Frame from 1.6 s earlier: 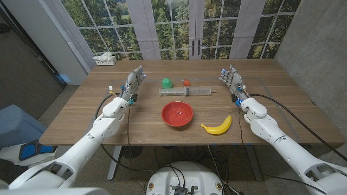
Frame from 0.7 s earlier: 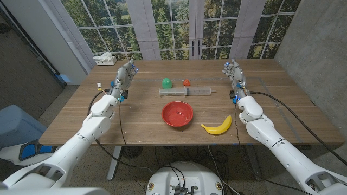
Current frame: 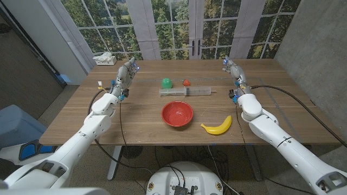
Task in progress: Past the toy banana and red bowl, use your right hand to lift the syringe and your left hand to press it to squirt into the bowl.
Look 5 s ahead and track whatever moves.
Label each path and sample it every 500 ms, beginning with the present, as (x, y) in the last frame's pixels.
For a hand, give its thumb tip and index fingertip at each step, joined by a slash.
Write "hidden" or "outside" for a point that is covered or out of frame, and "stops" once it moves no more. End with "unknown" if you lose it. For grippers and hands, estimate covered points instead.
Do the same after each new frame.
right robot hand: (228, 63)/(226, 56) (223, 64)/(220, 60) (217, 66)/(214, 64) (214, 68)/(210, 67) (210, 70)/(207, 69) (205, 72)/(206, 68) (203, 75)/(204, 70) (200, 78)/(202, 72) (199, 81)/(201, 76) (197, 83)/(199, 78) (196, 86)/(197, 79)

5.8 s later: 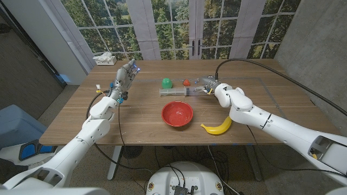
right robot hand: (194, 90)/(195, 82) (194, 92)/(195, 85) (194, 94)/(195, 88) (194, 96)/(195, 89) (195, 97)/(196, 89) (195, 95)/(195, 87) stops

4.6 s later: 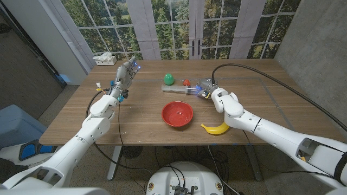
large clear plastic syringe: (187, 89) (187, 89) (187, 89) (187, 90) (187, 90) (187, 90) (186, 91) (184, 87) (182, 82) (180, 78) (178, 73)
left robot hand: (132, 62)/(134, 56) (131, 62)/(134, 57) (130, 63)/(133, 57) (129, 64)/(132, 58) (128, 64)/(131, 59) (127, 64)/(130, 59) (128, 64)/(131, 59) (129, 63)/(132, 57) (128, 61)/(131, 55) (125, 58)/(127, 52) (122, 56)/(124, 49)
right robot hand: (197, 95)/(197, 86) (194, 94)/(195, 86) (187, 93)/(190, 84) (186, 94)/(189, 85) (187, 95)/(188, 85) (186, 95)/(187, 86) (187, 96)/(188, 86) (185, 92)/(187, 83) (183, 87)/(185, 79) (181, 84)/(185, 76) (179, 80)/(184, 72)

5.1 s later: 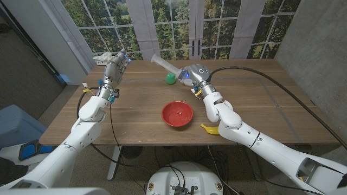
large clear plastic syringe: (178, 73) (174, 71) (170, 69) (166, 68) (161, 67) (155, 67) (151, 69) (147, 71) (146, 73) stops
left robot hand: (121, 55)/(124, 49) (116, 54)/(120, 48) (112, 55)/(115, 49) (110, 55)/(113, 49) (109, 55)/(112, 48) (108, 54)/(112, 47) (104, 53)/(108, 46) (98, 49)/(102, 41) (93, 41)/(96, 32) (94, 32)/(98, 23) (101, 23)/(105, 15)
right robot hand: (178, 80)/(184, 72) (175, 79)/(180, 69) (171, 77)/(176, 67) (166, 76)/(172, 66) (160, 75)/(168, 65) (154, 76)/(161, 65) (150, 77)/(157, 66) (146, 79)/(154, 69) (144, 81)/(152, 71) stops

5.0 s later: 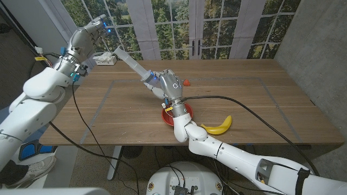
large clear plastic syringe: (145, 75) (145, 75) (146, 76) (145, 76) (145, 76) (145, 75) (146, 75) (148, 76) (150, 76) (152, 77) (154, 78)
left robot hand: (100, 23)/(105, 16) (110, 21)/(114, 13) (120, 24)/(121, 16) (127, 30)/(125, 21) (131, 34)/(131, 26) (134, 37)/(136, 29) (137, 38)/(140, 30) (143, 40)/(146, 32) (147, 43)/(151, 36) (151, 46)/(156, 40) (154, 50)/(159, 44)

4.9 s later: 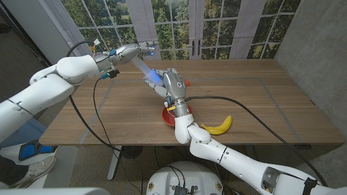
large clear plastic syringe: (153, 78) (155, 79) (156, 79) (157, 80) (158, 81) (160, 82) (160, 83) (160, 83) (160, 82) (163, 79) (166, 76)
left robot hand: (154, 49)/(158, 43) (156, 52)/(160, 46) (159, 55)/(163, 49) (162, 58)/(166, 51) (164, 60)/(168, 52) (165, 62)/(169, 54) (166, 62)/(169, 53) (162, 55)/(165, 46) (152, 45)/(155, 36) (142, 40)/(143, 30) (133, 37)/(132, 28)
right robot hand: (146, 81)/(155, 71) (146, 81)/(155, 71) (146, 81)/(155, 71) (146, 81)/(155, 71) (147, 81)/(155, 71) (148, 82)/(156, 71) (148, 82)/(156, 72) (147, 82)/(156, 72) (148, 80)/(157, 70) (151, 77)/(159, 68) (155, 75)/(163, 66)

